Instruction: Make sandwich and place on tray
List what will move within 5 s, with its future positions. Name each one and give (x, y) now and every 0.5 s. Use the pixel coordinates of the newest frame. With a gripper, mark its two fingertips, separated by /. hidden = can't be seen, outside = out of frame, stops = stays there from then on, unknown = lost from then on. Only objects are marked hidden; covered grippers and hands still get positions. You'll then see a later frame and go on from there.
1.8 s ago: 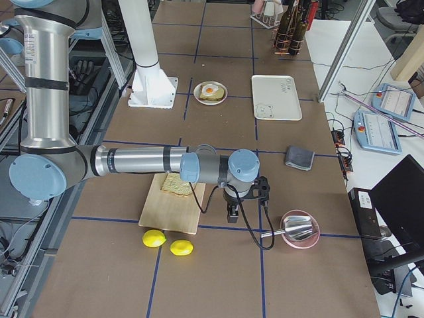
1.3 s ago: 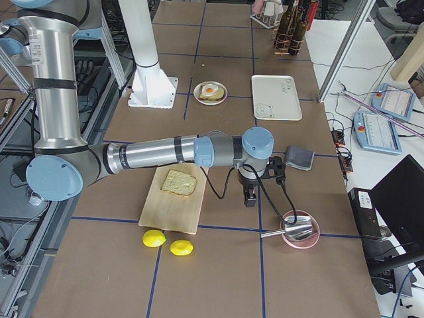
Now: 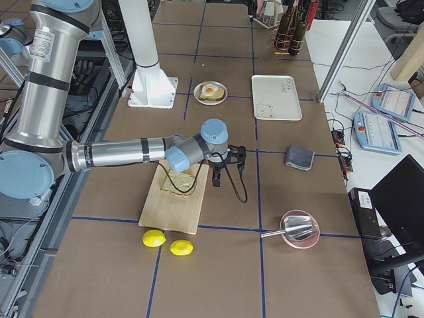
bread slice: (179, 183) (179, 183) (179, 183) (179, 183) (179, 183) (178, 184) (179, 179) (185, 170) (200, 152) (216, 124) (234, 92)
robot's left gripper: (254, 18)/(250, 22) (248, 32)/(246, 35) (246, 36)/(245, 38) stops
robot's right gripper: (220, 164)/(218, 183) (203, 169)/(199, 188) (188, 175)/(183, 193) (181, 183)/(177, 202) (177, 184)/(174, 200) (176, 189)/(175, 196) (177, 189)/(176, 192) (182, 177)/(182, 179) (198, 157)/(197, 158) (217, 130)/(217, 131) (228, 98)/(228, 98)

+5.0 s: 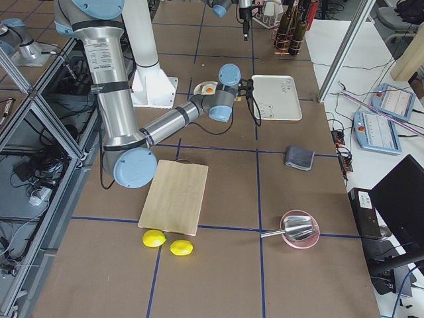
bread slice: (234, 92) (220, 80) (215, 83) (212, 88) stops
robot's left gripper: (246, 37)/(245, 40) (246, 38)/(245, 41) (246, 38)/(245, 41) (246, 38)/(245, 41) (244, 42)/(243, 46) (234, 55)/(234, 59) (220, 67)/(220, 72) (211, 75)/(211, 79) (210, 81)/(209, 84) (209, 83)/(209, 85) (209, 84)/(209, 85)
robot's right gripper: (228, 98)/(228, 98) (217, 81)/(217, 82) (210, 84)/(210, 85) (211, 87)/(211, 89) (216, 86)/(214, 95) (228, 91)/(225, 105) (233, 100)/(232, 113) (236, 109)/(236, 122) stops

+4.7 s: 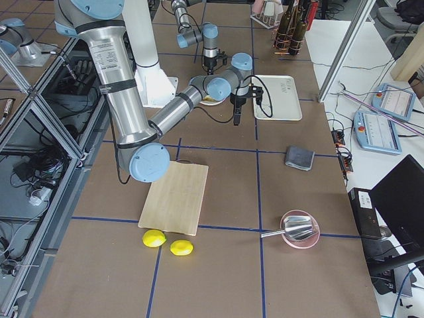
bread slice: (211, 88) (213, 88) (218, 83) (226, 75) (245, 76) (265, 78) (276, 82) (276, 88) stops
white plate with egg toast: (210, 93) (211, 94) (217, 89) (224, 81) (244, 82) (264, 84) (276, 87) (276, 93) stops
robot's left gripper: (209, 84)/(209, 85) (210, 83)/(210, 84) (215, 78)/(215, 79) (222, 72)/(222, 73) (239, 68)/(239, 69) (255, 75)/(255, 75) (263, 82)/(263, 82) (260, 84)/(262, 84) (252, 68)/(258, 70) (253, 40)/(255, 45) (260, 14)/(257, 22)
robot's right gripper: (236, 111)/(235, 125) (236, 112)/(235, 126) (236, 113)/(235, 126) (237, 117)/(237, 131) (240, 127)/(242, 142) (243, 136)/(246, 152) (243, 143)/(246, 160) (245, 146)/(247, 164) (245, 148)/(247, 166) (244, 157)/(246, 175) (246, 170)/(249, 190)

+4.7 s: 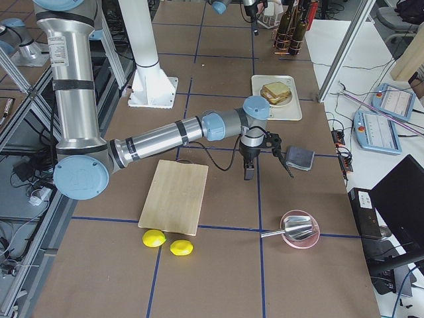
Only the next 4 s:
robot's left gripper: (256, 28)/(256, 34) (259, 6)/(255, 14) outside/(248, 2) outside/(242, 0) outside stops
robot's right gripper: (245, 161)/(247, 179) (246, 178)/(249, 199) (241, 183)/(244, 205) (237, 187)/(238, 209) (236, 188)/(237, 210) (230, 195)/(229, 218) (228, 200)/(227, 224) stops

